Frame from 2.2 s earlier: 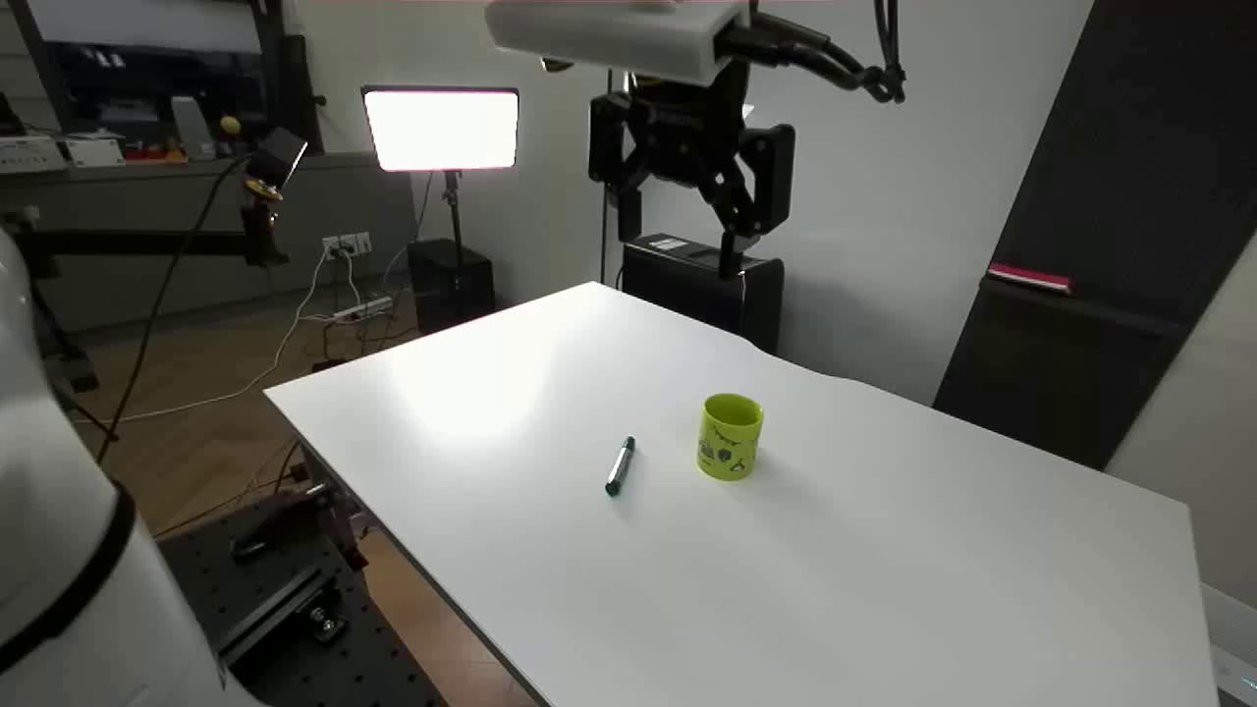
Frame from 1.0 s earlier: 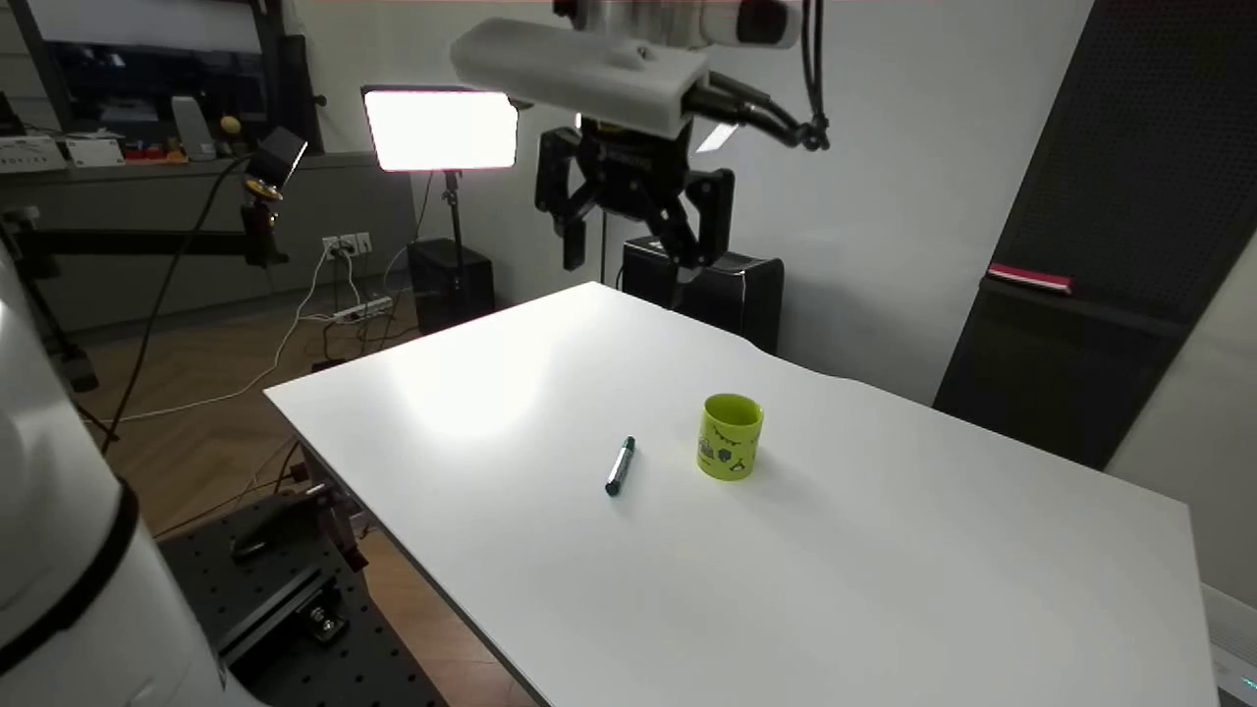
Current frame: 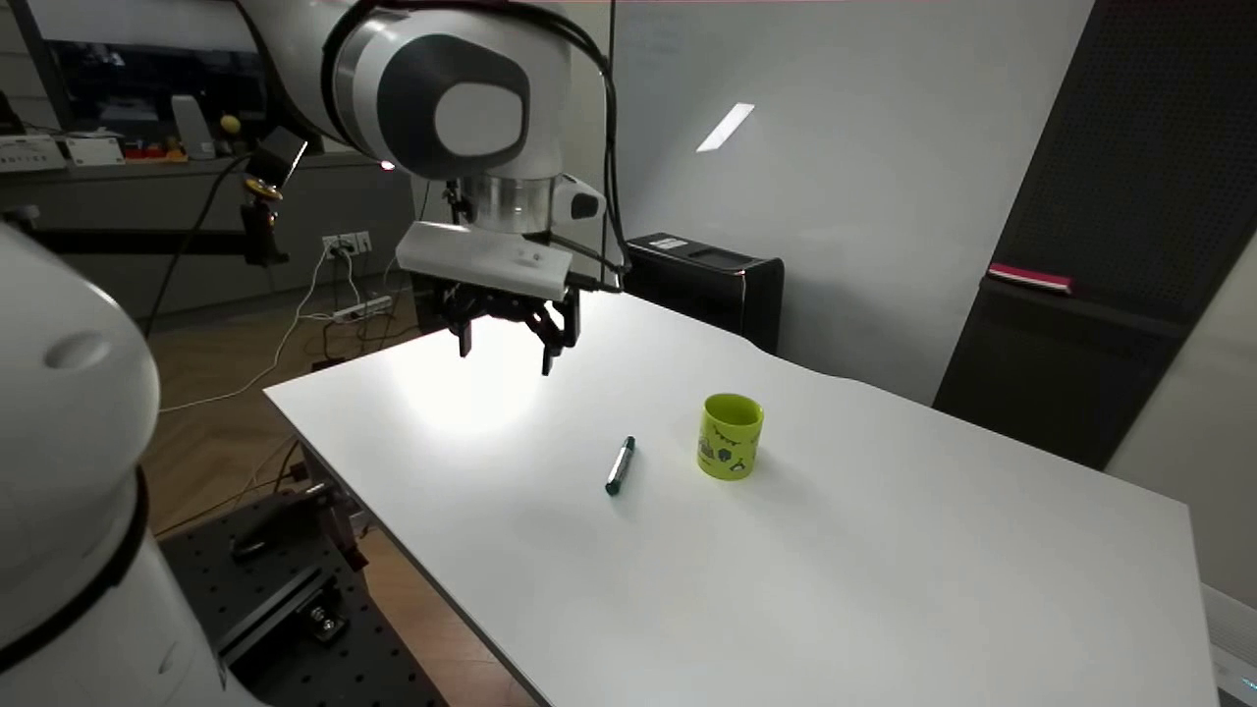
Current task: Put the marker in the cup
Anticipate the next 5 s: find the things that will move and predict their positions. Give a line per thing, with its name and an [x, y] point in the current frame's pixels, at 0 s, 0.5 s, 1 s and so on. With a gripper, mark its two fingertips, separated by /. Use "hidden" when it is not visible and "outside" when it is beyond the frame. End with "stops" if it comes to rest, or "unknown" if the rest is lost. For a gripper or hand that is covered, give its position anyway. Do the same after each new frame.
green-capped marker: [621, 465] [621, 465] [621, 465] [621, 465] [621, 465] [626, 465] [632, 465] [641, 469] [645, 447] [643, 402] [655, 397]
gripper: [546, 367]/[472, 352] [548, 438]/[479, 429] [601, 486]/[537, 473] [588, 481]/[528, 469] [608, 470]/[552, 459] [645, 470]/[589, 459] [648, 481]/[609, 473] [653, 491]/[636, 488] [650, 468]/[634, 465] [631, 409]/[614, 404] [650, 410]/[632, 404]

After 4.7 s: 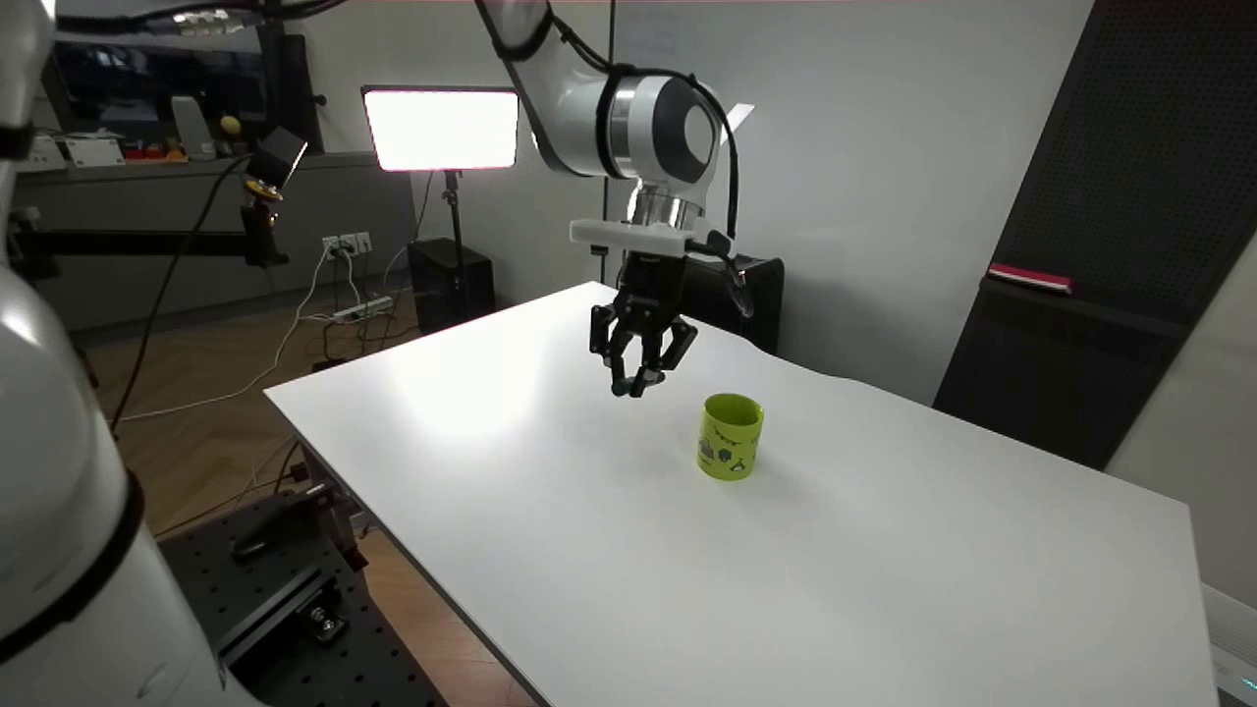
green-capped marker: [642, 381] [665, 408] [683, 407] [708, 387] [732, 399] [732, 417] [721, 409] [723, 410] [725, 410] [721, 406] [725, 399]
gripper: [636, 397]/[619, 392] [659, 427]/[642, 420] [676, 421]/[660, 415] [703, 395]/[687, 389] [730, 416]/[714, 410] [724, 438]/[708, 432] [713, 421]/[698, 414] [712, 414]/[697, 407] [713, 427]/[699, 419] [707, 419]/[695, 411] [710, 411]/[698, 403]

